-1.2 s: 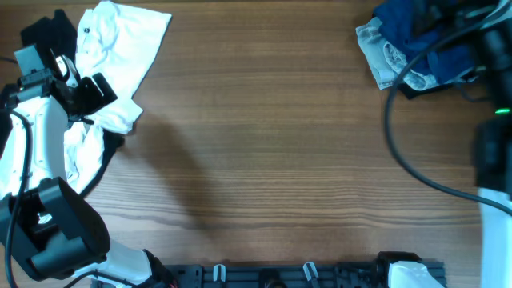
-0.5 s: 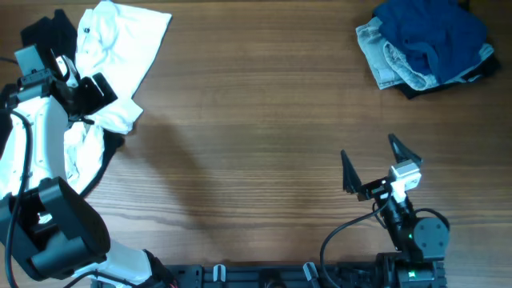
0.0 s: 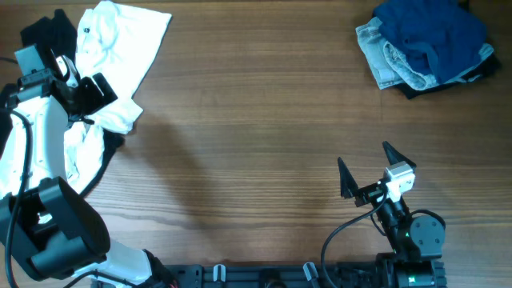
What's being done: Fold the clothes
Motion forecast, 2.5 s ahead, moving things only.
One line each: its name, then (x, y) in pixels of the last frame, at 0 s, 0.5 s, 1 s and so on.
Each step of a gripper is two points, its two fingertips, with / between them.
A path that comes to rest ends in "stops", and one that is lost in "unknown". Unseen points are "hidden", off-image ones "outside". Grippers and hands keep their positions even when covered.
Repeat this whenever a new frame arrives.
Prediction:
robot's left gripper: (78, 112)/(112, 92) (78, 112)/(112, 92) (82, 92)/(126, 83) (120, 141)/(165, 143) (129, 152)/(172, 153) (130, 152)/(173, 154)

